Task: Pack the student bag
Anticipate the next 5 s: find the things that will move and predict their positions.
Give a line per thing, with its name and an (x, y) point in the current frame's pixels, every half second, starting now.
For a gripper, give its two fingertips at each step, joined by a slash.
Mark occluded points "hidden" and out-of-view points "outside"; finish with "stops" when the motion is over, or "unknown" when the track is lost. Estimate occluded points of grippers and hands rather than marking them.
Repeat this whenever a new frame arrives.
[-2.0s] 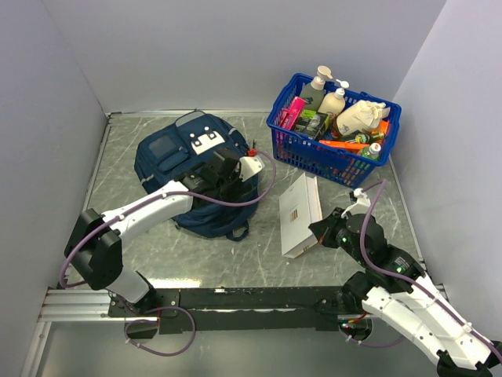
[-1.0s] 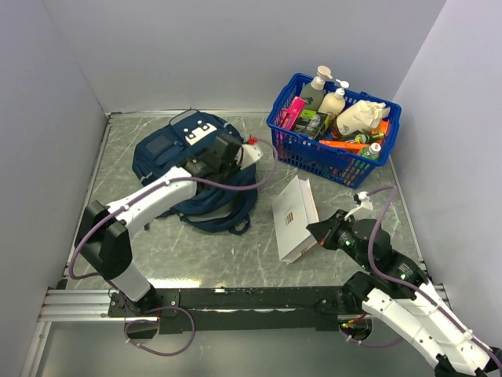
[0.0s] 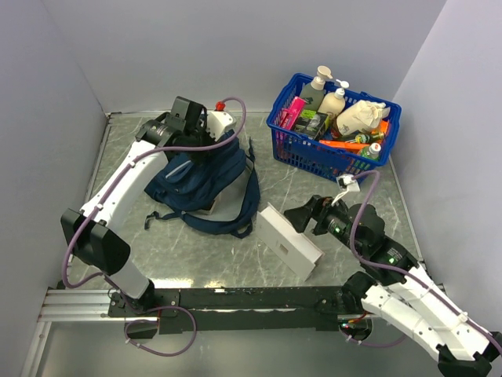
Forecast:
white book: (289, 241) (289, 241) (289, 241) (289, 241) (289, 240) (283, 207) (242, 214) (235, 189) hidden hidden hidden
robot's left gripper: (208, 156)/(208, 156) (208, 158)/(208, 158) (207, 157)/(207, 157) (206, 158)/(206, 158) (206, 159)/(206, 159) (206, 159)/(206, 159) (204, 160)/(204, 160) (204, 162)/(204, 162) (205, 165)/(205, 165) stops
robot's right gripper: (285, 211)/(305, 210) (284, 224)/(306, 212) (279, 235)/(298, 219) (273, 242)/(291, 226) (279, 236)/(288, 228) (278, 201)/(290, 197) (244, 200)/(252, 204) (242, 178)/(247, 185) (218, 171)/(224, 177) (214, 184)/(231, 194) (236, 200)/(236, 200)

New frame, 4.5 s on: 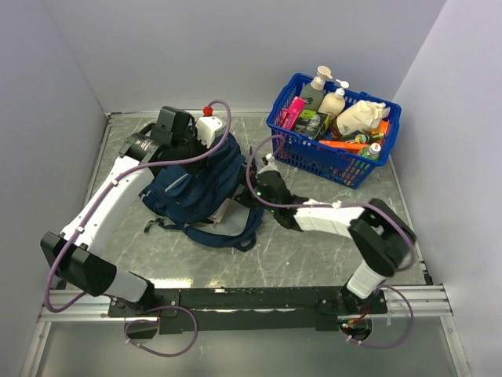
robot's left gripper: (207, 166)/(207, 166) (209, 167)/(209, 167) (207, 165)/(207, 165) (212, 167)/(215, 170) (210, 172)/(220, 187) (153, 180)/(164, 190) (161, 182)/(168, 200) (165, 182)/(171, 201) (169, 180)/(176, 198) stops
robot's right gripper: (217, 189)/(234, 197) (239, 200)/(239, 200) (214, 194)/(214, 194) (249, 184)/(255, 186) (246, 218)/(253, 215) (182, 258)/(193, 246) (219, 253)/(227, 247) (252, 222)/(263, 219) (225, 233)/(239, 226) (217, 227)/(228, 222) (225, 221)/(226, 221)

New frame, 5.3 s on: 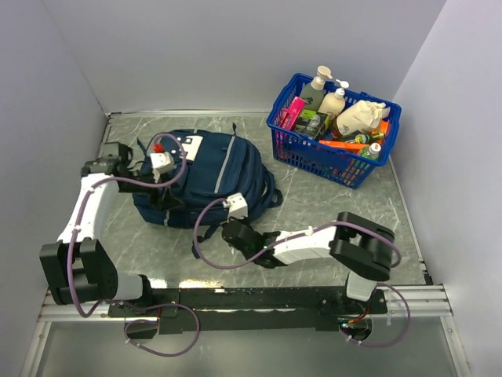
robot's left gripper: (180, 187)/(185, 203) (213, 200)/(215, 219) (220, 202)/(222, 218) (221, 207)/(221, 207) (219, 210)/(219, 210) (220, 209)/(220, 209) (220, 206)/(220, 206) (219, 206)/(219, 206) (220, 206)/(220, 206) (220, 208)/(220, 208) (214, 213)/(214, 213)
robot's right gripper: (230, 224)/(230, 224) (237, 228)/(237, 228) (239, 230)/(239, 230) (240, 230)/(240, 230) (254, 219)/(254, 219) (254, 234)/(261, 231) (233, 225)/(244, 220) (240, 220)/(240, 220) (252, 226)/(252, 226) (269, 215)/(269, 215) (280, 194)/(281, 194)

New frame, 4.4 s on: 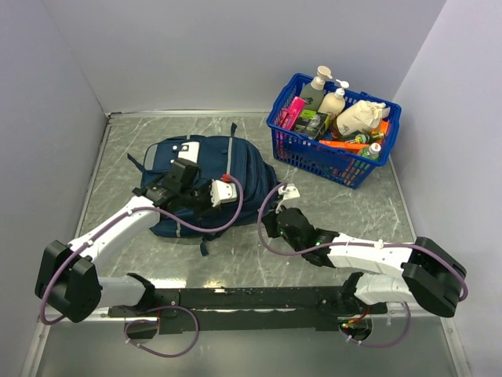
navy blue backpack: (206, 186) (206, 188) (204, 191) (201, 196) (198, 196) (195, 195) (191, 195) (192, 195) (194, 198) (198, 198) (201, 198)
robot's left gripper: (220, 208)/(220, 208) (216, 211)/(216, 211) (203, 212)/(202, 217) (238, 223)/(237, 237) (247, 217)/(249, 226) (236, 228)/(236, 228) (228, 233)/(228, 233) (227, 233)/(227, 233) (229, 236)/(229, 236) (224, 251)/(224, 251) (203, 252)/(203, 252)
robot's right gripper: (266, 217)/(266, 217) (281, 197)/(282, 197) (282, 201)/(282, 201) (271, 226)/(279, 222) (270, 230)/(278, 225) (260, 231)/(269, 224) (241, 245)/(247, 235) (241, 235)/(242, 233) (249, 232)/(249, 232) (259, 213)/(259, 213) (267, 205)/(267, 205)

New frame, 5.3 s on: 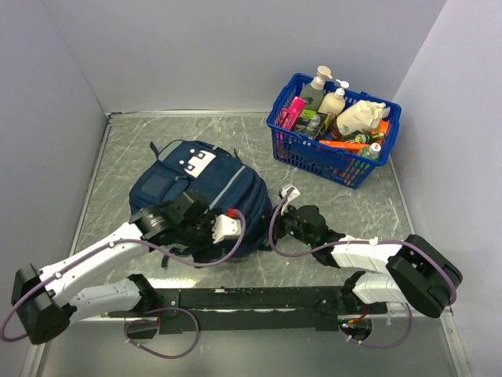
navy blue backpack: (201, 199) (201, 199) (201, 199) (201, 199) (203, 201) (204, 210) (197, 213) (194, 214) (197, 208) (212, 196) (217, 192)
robot's left gripper: (216, 235)/(218, 262) (242, 213)/(248, 239) (242, 205)/(249, 223) (244, 215)/(247, 222) (240, 228)/(240, 228) (216, 250)/(216, 250) (195, 256)/(195, 256) (192, 254)/(192, 254) (195, 250)/(194, 250) (195, 176)/(204, 204) (172, 143)/(196, 156)
robot's right gripper: (261, 220)/(261, 220) (260, 223)/(260, 223) (260, 225)/(260, 225) (259, 228)/(259, 228) (264, 223)/(264, 223) (258, 221)/(258, 221) (259, 223)/(259, 223) (256, 202)/(256, 202) (250, 193)/(250, 193) (272, 169)/(285, 169) (264, 183)/(287, 178)

